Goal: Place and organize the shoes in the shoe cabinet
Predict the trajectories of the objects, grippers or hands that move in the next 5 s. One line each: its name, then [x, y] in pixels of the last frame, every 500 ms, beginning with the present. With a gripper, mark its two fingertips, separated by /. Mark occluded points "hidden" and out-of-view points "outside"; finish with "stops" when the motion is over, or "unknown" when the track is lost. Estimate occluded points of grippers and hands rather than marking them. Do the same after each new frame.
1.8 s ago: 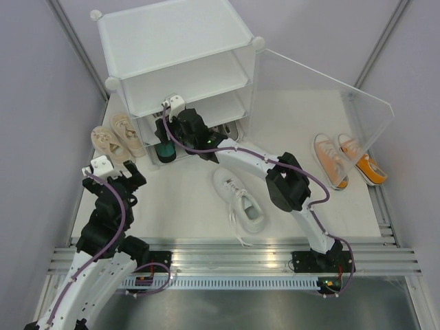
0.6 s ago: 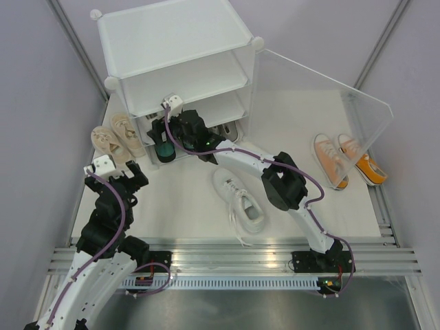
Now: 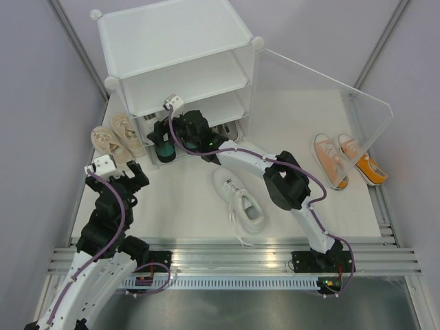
white sneaker: [239, 200] [239, 200] [239, 200] [239, 200] [239, 200] [230, 197] [214, 181] [203, 164] [196, 150] [189, 136] [186, 129]
robot's left gripper: [111, 174]/[137, 164] [112, 174]/[137, 164] [117, 172]/[143, 165] [120, 172]/[146, 165] [121, 171]/[147, 165] stops
robot's right gripper: [149, 137]/[163, 124] [170, 147]/[186, 134] [224, 174]/[244, 162] [238, 199]/[258, 189] [234, 212]/[253, 201] [232, 206]/[246, 198] [209, 188]/[224, 179] [197, 154]/[212, 146] [185, 136]/[201, 130] [182, 131]/[198, 125] [178, 130]/[198, 123]

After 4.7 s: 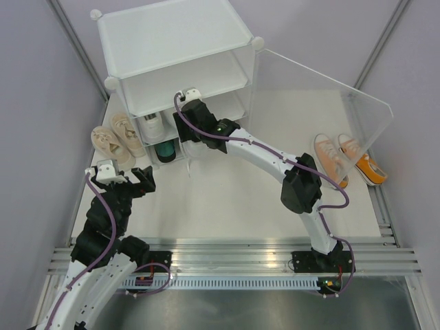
white sneaker: [186, 130] [186, 128] [186, 127] [186, 126] [185, 126] [185, 126] [181, 125] [176, 123] [173, 120] [171, 117] [169, 115]
translucent cabinet door: [314, 118] [314, 118] [314, 118] [314, 118] [314, 118] [314, 118] [313, 119] [311, 120] [309, 121] [307, 122] [305, 123]
robot's right gripper: [182, 131]/[198, 125] [175, 128]/[196, 121] [174, 126]/[195, 120] [169, 115]/[191, 108] [185, 133]/[204, 126] [196, 146]/[214, 139] [193, 142]/[203, 138] [181, 136]/[187, 133] [177, 142]/[194, 132] [169, 143]/[187, 132] [168, 139]/[186, 131]

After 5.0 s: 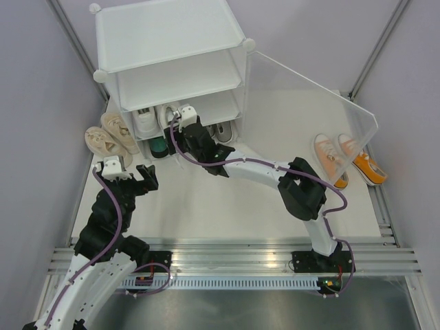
white sneaker: [169, 115] [170, 113] [170, 111] [169, 109] stops
robot's right gripper: [168, 139]/[186, 130] [168, 137]/[186, 130] [170, 121]/[188, 116] [168, 120]/[186, 115] [166, 119]/[183, 115] [165, 120]/[182, 115] [161, 121]/[181, 115] [162, 121]/[180, 115] [173, 125]/[195, 117] [231, 119]/[253, 117] [247, 127]/[269, 127]

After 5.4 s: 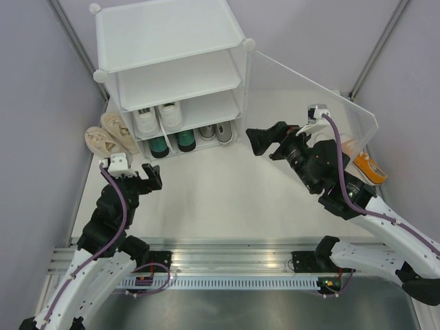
robot's left gripper: [131, 169]/[157, 166] [131, 169]/[157, 166] [131, 169]/[157, 166] [137, 168]/[162, 167] [141, 168]/[166, 169] [143, 169]/[168, 170] [145, 169]/[169, 170] [146, 169]/[170, 171] [148, 169]/[172, 171] [151, 170]/[175, 173] [154, 170]/[178, 174]
robot's right gripper: [248, 129]/[271, 129] [248, 136]/[271, 136] [276, 169]/[299, 173] [291, 168]/[304, 168] [315, 94]/[343, 96] [342, 69]/[377, 79] [323, 52]/[355, 55] [414, 73]/[436, 93] [360, 153]/[372, 171] [338, 160]/[352, 173] [342, 172]/[342, 172]

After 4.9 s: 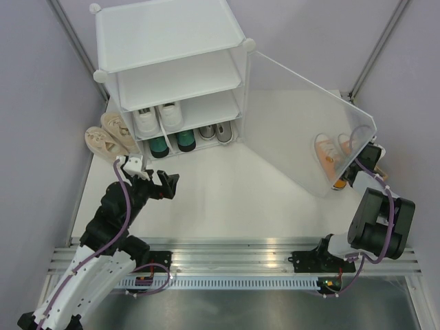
orange sneaker: [362, 160] [363, 160] [363, 160] [362, 160] [358, 160] [355, 159] [353, 159] [353, 160] [352, 159] [350, 160] [355, 161]
robot's right gripper: [340, 170]/[345, 174] [344, 171]/[344, 171] [348, 159]/[363, 167] [355, 152]/[370, 162] [354, 153]/[368, 163] [351, 156]/[352, 158] [338, 154]/[350, 163] [336, 157]/[350, 168] [333, 161]/[347, 171] [338, 166]/[338, 166] [348, 165]/[348, 165]

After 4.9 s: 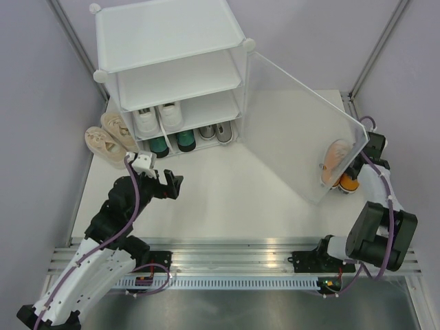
orange sneaker: [334, 164] [374, 112] [405, 63] [372, 40] [349, 43] [255, 92] [202, 170] [214, 199] stops
orange sneaker: [351, 166] [390, 120] [423, 74] [411, 35] [375, 39] [268, 77] [214, 152] [232, 184] stops
robot's left gripper: [158, 171]/[181, 176] [158, 171]/[181, 176] [158, 171]/[181, 176] [158, 170]/[181, 176] [141, 168]/[166, 169] [138, 168]/[164, 168] [121, 170]/[148, 165] [128, 169]/[154, 166] [132, 168]/[158, 167] stops
robot's right gripper: [344, 168]/[344, 168] [373, 139]/[373, 139] [416, 80]/[416, 80] [395, 48]/[395, 48] [358, 57]/[358, 57] [261, 53]/[261, 53] [215, 172]/[215, 172] [212, 190]/[231, 180] [228, 187]/[249, 179] [227, 199]/[247, 192] [234, 197]/[243, 195]

